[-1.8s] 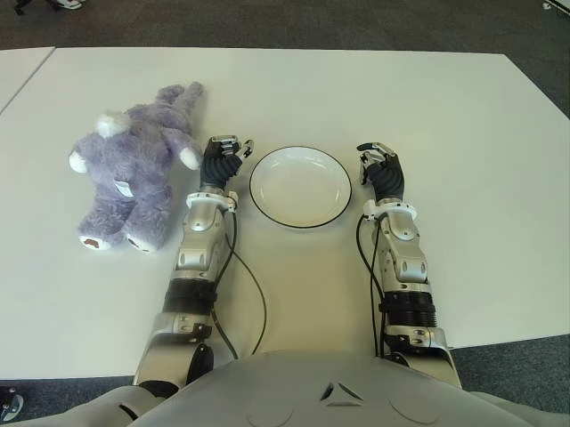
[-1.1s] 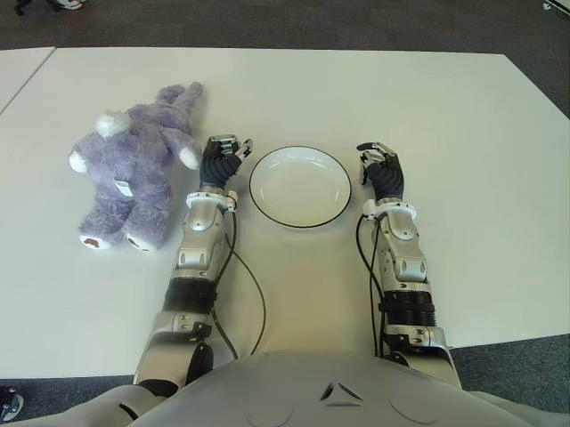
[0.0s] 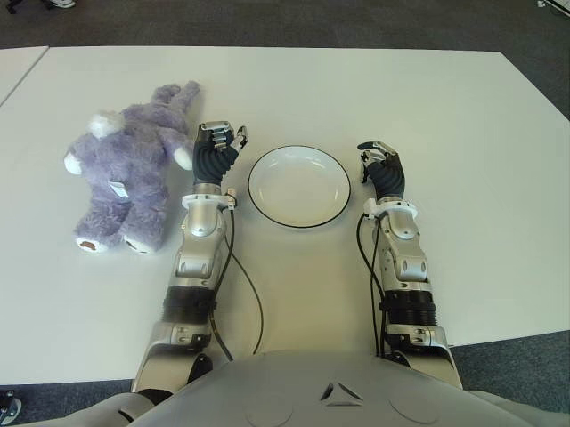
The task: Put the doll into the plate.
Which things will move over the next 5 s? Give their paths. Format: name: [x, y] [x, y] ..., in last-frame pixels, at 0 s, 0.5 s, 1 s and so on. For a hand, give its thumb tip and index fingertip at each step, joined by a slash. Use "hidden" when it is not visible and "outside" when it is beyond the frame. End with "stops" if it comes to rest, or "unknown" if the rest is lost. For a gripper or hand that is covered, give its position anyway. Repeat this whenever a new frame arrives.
purple plush bunny doll: [133, 165] [132, 167] [134, 168] [138, 167] [144, 167] [150, 165] [150, 163] [145, 160] [142, 156] [142, 151] [147, 148]
left robot hand: [244, 127]/[229, 135] [235, 119]/[222, 127] [236, 121]/[212, 105] [241, 129]/[199, 77] [222, 122]/[175, 78] [210, 119]/[155, 80] [197, 121]/[136, 88] [183, 123]/[121, 96] [176, 127]/[118, 104] [174, 132]/[118, 113] [183, 133]/[132, 110]

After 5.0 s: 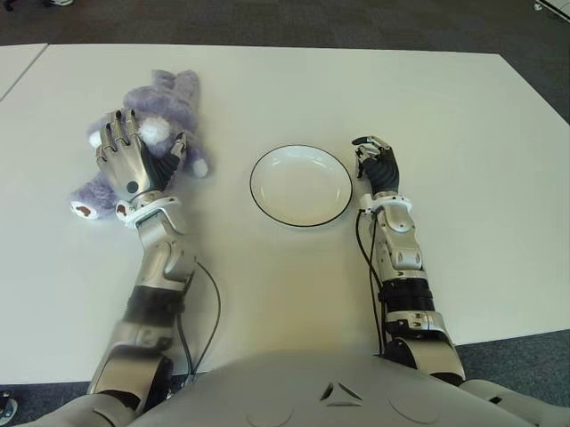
purple plush bunny doll: [147, 148] [152, 145] [158, 145] [163, 145] [170, 142] [180, 130] [184, 111] [188, 91] [204, 71] [229, 57] [247, 54]
left robot hand: [183, 133]/[132, 110] [178, 127]/[135, 122] [181, 118]/[138, 119] [182, 112]/[140, 118] [173, 110]/[139, 121] [160, 106]/[135, 120] [149, 96]/[132, 114] [140, 82]/[129, 102] [156, 49]/[130, 67] [191, 24]/[151, 32] [242, 39]/[214, 18]

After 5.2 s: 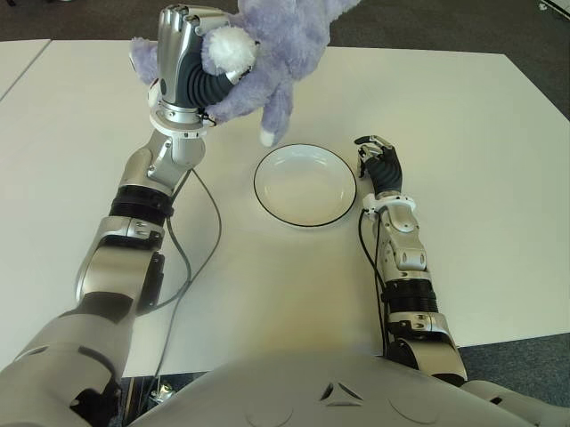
purple plush bunny doll: [250, 54] [255, 63] [258, 74] [271, 86] [283, 98] [300, 111] [305, 119] [304, 122] [303, 135] [302, 140] [299, 142]
left robot hand: [256, 46]/[229, 20] [270, 80]/[250, 44] [279, 107]/[267, 75] [288, 123]/[282, 90] [297, 140]/[298, 105] [310, 157]/[317, 120] [318, 160]/[324, 125] [319, 162]/[325, 127] [318, 174]/[322, 141] [317, 178]/[320, 146] [315, 181]/[318, 149]

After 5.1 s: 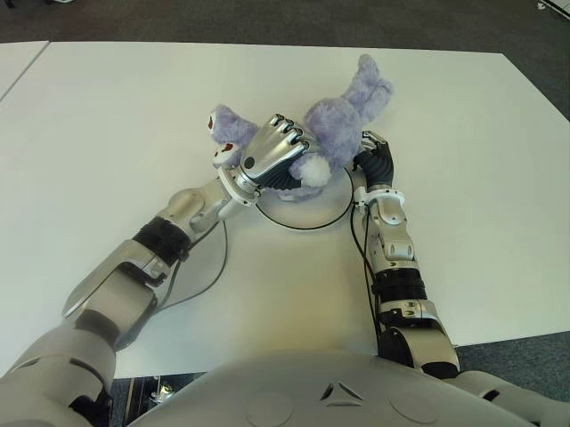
purple plush bunny doll: [298, 143] [295, 152] [291, 161] [295, 170] [297, 176] [297, 176] [296, 171] [296, 166] stops
white plate with dark rim: [302, 189] [297, 194] [294, 204] [293, 209] stops
left robot hand: [314, 181]/[318, 149] [312, 196]/[318, 163] [316, 213]/[315, 170] [316, 212]/[316, 180] [316, 208]/[324, 182] [315, 201]/[342, 170] [305, 187]/[338, 139] [288, 184]/[322, 109] [281, 186]/[317, 96] [279, 183]/[312, 88] [275, 179]/[305, 78]

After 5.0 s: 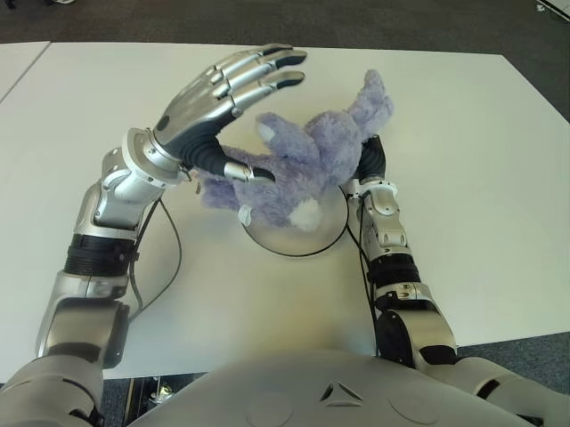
purple plush bunny doll: [294, 165] [294, 165] [294, 165] [296, 165] [298, 165] [301, 165] [304, 166] [307, 170] [310, 173] [305, 171] [298, 170]
left robot hand: [275, 179]/[305, 78] [218, 110]/[210, 4] [173, 81]/[147, 0] [179, 80]/[147, 4] [186, 79]/[148, 7] [203, 94]/[183, 81] [224, 108]/[192, 96] [230, 113]/[201, 106] [234, 116]/[208, 111] [237, 116]/[213, 112] [239, 117]/[215, 112]
right robot hand: [354, 146]/[348, 136] [354, 146]/[348, 136] [356, 146]/[350, 136] [358, 146]/[352, 137] [361, 147]/[354, 137] [364, 148]/[358, 138] [366, 149]/[360, 139] [373, 151]/[367, 141] [380, 153]/[376, 144] [390, 153]/[392, 146] [398, 158]/[396, 151]

